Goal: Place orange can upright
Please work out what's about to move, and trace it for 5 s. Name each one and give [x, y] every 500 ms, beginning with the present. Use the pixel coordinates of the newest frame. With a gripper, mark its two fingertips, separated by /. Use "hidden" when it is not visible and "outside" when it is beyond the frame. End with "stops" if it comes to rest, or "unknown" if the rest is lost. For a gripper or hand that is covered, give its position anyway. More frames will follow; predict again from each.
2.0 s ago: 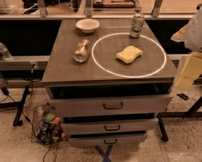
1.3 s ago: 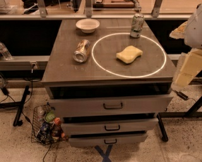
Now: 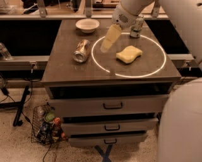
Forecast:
orange can: [82, 51] [83, 51] [82, 51] [83, 51] [83, 51] [82, 51] [82, 51] [82, 51] [81, 51] [80, 44] [79, 33]
robot gripper: [103, 51]/[114, 22] [96, 50]/[109, 22] [85, 46]/[105, 26] [76, 42]/[104, 32] [73, 43]/[107, 39] [70, 45]/[106, 43] [65, 47]/[101, 45] [66, 49]/[97, 47] [72, 51]/[91, 49] [72, 42]/[89, 40] [69, 30]/[88, 25]

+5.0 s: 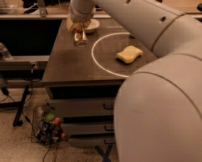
orange can: [79, 33] [78, 24] [77, 23] [76, 24] [75, 29] [73, 28] [72, 31] [73, 34] [74, 39] [75, 41] [74, 42]
robot gripper: [69, 30]/[88, 25] [68, 17]/[84, 13] [66, 16]/[81, 10] [64, 20]/[78, 11] [63, 24]/[77, 15] [62, 25]/[76, 14] [62, 28]/[75, 16] [62, 32]/[75, 20] [64, 37]/[76, 25] [65, 42]/[80, 27] [62, 49]/[89, 26]

